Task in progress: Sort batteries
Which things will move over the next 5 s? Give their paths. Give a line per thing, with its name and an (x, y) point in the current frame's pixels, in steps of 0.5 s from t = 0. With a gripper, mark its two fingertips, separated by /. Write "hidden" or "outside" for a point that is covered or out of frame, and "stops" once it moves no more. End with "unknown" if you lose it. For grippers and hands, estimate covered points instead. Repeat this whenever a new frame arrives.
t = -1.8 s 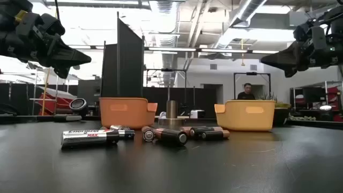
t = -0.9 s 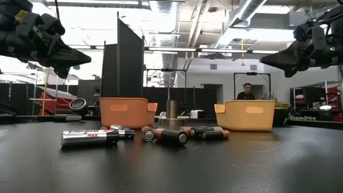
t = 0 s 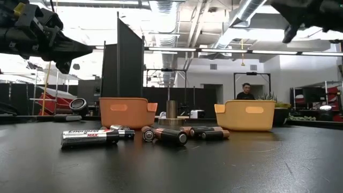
black and copper Duracell battery: (193, 131) (193, 131) (193, 131) (193, 131) (193, 131) (193, 131) (193, 131) (193, 131) (185, 130) (180, 129) (178, 130)
left gripper: (93, 49)/(92, 51) (92, 54)/(91, 55) (89, 64)/(88, 66) stops
right gripper: (260, 1)/(263, 3) outside (193, 37)/(191, 34) (197, 78)/(190, 76) (200, 120)/(188, 117) (200, 125)/(188, 121) (200, 128)/(189, 124) (199, 131)/(189, 126) (198, 133)/(188, 129) (190, 133)/(182, 130) (188, 133)/(182, 131)

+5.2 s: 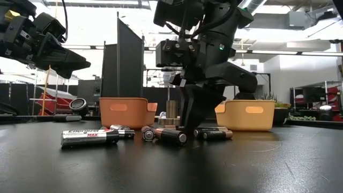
black and copper Duracell battery: (178, 130) (177, 130) (176, 102) (197, 72) (241, 95) hidden hidden hidden hidden hidden hidden
left gripper: (91, 64)/(89, 66) (91, 64)/(89, 66) (91, 64)/(89, 66) (91, 64)/(89, 66) (91, 64)/(89, 66) (92, 64)/(91, 66) (92, 66)/(91, 68) (100, 66)/(99, 68) (109, 64)/(107, 65) (112, 62)/(111, 64) (113, 62)/(112, 63)
right gripper: (188, 133)/(182, 131) (186, 133)/(182, 131) (183, 106)/(178, 104) (204, 76)/(200, 73) (246, 98)/(243, 96) (247, 111)/(242, 109) (226, 85)/(221, 84) (206, 78)/(201, 76) (202, 97)/(193, 95) (206, 120)/(196, 118) (209, 134)/(200, 130)

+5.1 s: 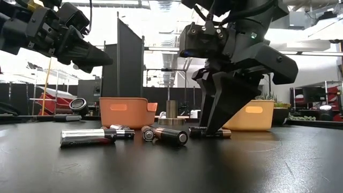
black and copper Duracell battery: (206, 132) (205, 132) (206, 132) (205, 131) (202, 131) (199, 130) (195, 129) (192, 129) (177, 88) (225, 80) hidden
left gripper: (113, 62)/(112, 63) (113, 62)/(112, 63) (113, 62)/(112, 63) (113, 62)/(112, 64) (113, 63)/(112, 65) (112, 66)/(111, 68) (111, 72)/(110, 73) (111, 72)/(110, 74) (107, 38)/(106, 40) (94, 78)/(98, 76) (93, 120)/(101, 118)
right gripper: (209, 136)/(200, 132) (208, 136)/(200, 132) (209, 136)/(200, 132) (206, 131)/(197, 128) (203, 127)/(195, 125) (204, 131)/(196, 128) (199, 133)/(193, 131) (195, 133)/(191, 131) (180, 92)/(176, 89) (227, 82)/(223, 80) (242, 105)/(239, 103)

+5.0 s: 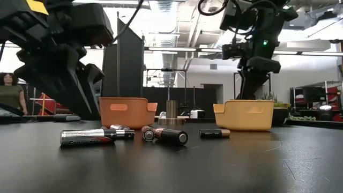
silver Energizer Max battery: (88, 137) (88, 137) (88, 137) (96, 138) (100, 139) (85, 136) (90, 119) (116, 93) (127, 92) hidden hidden
left gripper: (93, 120)/(101, 118) (90, 126)/(98, 123) (86, 132)/(94, 128) (87, 142)/(98, 134) (90, 146)/(100, 138) (73, 143)/(83, 137) (79, 124)/(88, 119) (109, 96)/(114, 93) (122, 95)/(125, 92) (122, 96)/(126, 94) (118, 76)/(122, 74)
right gripper: (242, 105)/(239, 103) (236, 102)/(233, 99) (231, 99)/(226, 96) (228, 98)/(224, 94) (228, 98)/(223, 94) (228, 98)/(223, 94) (227, 96)/(223, 93) (227, 92)/(221, 90) (226, 78)/(217, 78) (221, 67)/(215, 66) (220, 84)/(211, 80)

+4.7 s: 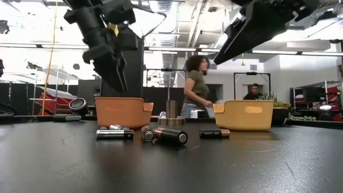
black and copper Duracell battery: (214, 133) (214, 133) (214, 133) (213, 133) (205, 133) (195, 133) (196, 133) (194, 133) (194, 133) (194, 132) (193, 130)
left gripper: (123, 93)/(128, 91) (115, 64)/(118, 63) (102, 60)/(105, 59) (97, 55)/(101, 53) (88, 58)/(97, 58) (75, 84)/(95, 83) (75, 108)/(99, 103) (80, 107)/(102, 101) stops
right gripper: (217, 65)/(214, 62) (223, 96)/(210, 92) (222, 132)/(210, 126) (219, 138)/(211, 133) (213, 124)/(208, 121) (205, 105)/(201, 102) (203, 114)/(196, 110) (201, 133)/(194, 130) (201, 136)/(195, 133) (201, 135)/(196, 132) (199, 132)/(195, 130)

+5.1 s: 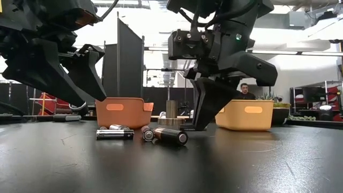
black and copper Duracell battery: (193, 128) (193, 134) (193, 140) (194, 140) (196, 139) (199, 138) (202, 137) stops
right gripper: (198, 131)/(195, 128) (198, 119)/(194, 116) (199, 102)/(196, 100) (197, 120)/(197, 116) (195, 138)/(199, 132) (201, 145)/(204, 139) (205, 144)/(205, 139) stops

